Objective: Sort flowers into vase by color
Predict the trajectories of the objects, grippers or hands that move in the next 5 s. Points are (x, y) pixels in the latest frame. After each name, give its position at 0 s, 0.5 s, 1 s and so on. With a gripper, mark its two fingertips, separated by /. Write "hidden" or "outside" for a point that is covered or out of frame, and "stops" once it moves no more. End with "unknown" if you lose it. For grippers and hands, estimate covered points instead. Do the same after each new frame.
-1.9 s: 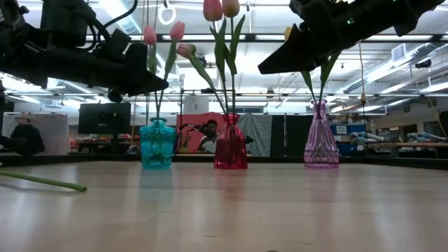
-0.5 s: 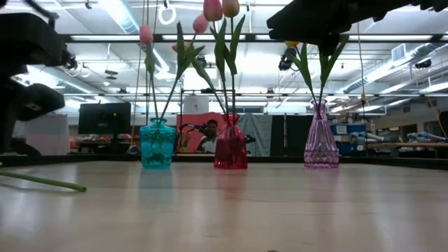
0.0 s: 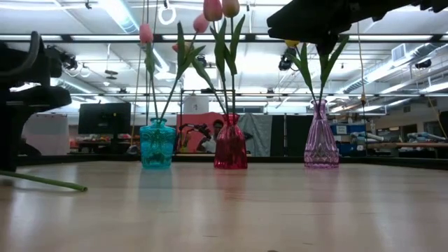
yellow tulip: (7, 174) (66, 154) (168, 165) (186, 172) (186, 172) (186, 172) (249, 117) (313, 62) (377, 7) (371, 0) (338, 20)
robot's left gripper: (10, 175)/outside (51, 157)/(50, 157) (177, 171)/(176, 172) (196, 141)/(185, 147) (156, 105)/(148, 106) (140, 55)/(132, 49) (134, 40)/(126, 33) (128, 35)/(118, 27) (129, 40)/(120, 33) stops
robot's right gripper: (268, 24)/(269, 34) (281, 42)/(279, 54) (319, 81)/(317, 91) (274, 91)/(275, 99) (193, 139)/(201, 140) (170, 169)/(178, 165) (180, 178)/(181, 177) (254, 81)/(254, 81) outside outside (334, 18)/(334, 18)

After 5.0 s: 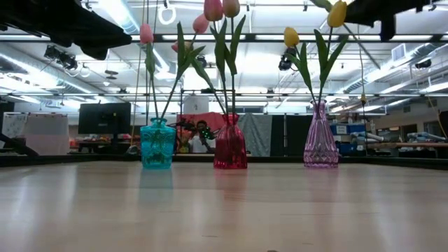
yellow tulip: (338, 20) (327, 34) (315, 46) (308, 52) (305, 57) (319, 71) (319, 83) stops
robot's left gripper: (131, 40)/(123, 33) (133, 41)/(127, 36) (134, 37)/(128, 31) (134, 37)/(128, 31) (134, 38)/(128, 32) (134, 38)/(128, 32) (133, 37)/(126, 30) (118, 14)/(111, 5) (110, 32)/(103, 27) (96, 33)/(86, 29) (94, 33)/(82, 29)
robot's right gripper: (334, 18)/(334, 18) (325, 30)/(325, 31) (311, 37)/(312, 38) (301, 46)/(301, 46) (300, 49)/(300, 50) (317, 64)/(317, 65) (317, 68)/(317, 76) (328, 63)/(328, 73) (341, 63)/(341, 73) (341, 66)/(342, 77) (341, 67)/(341, 78)

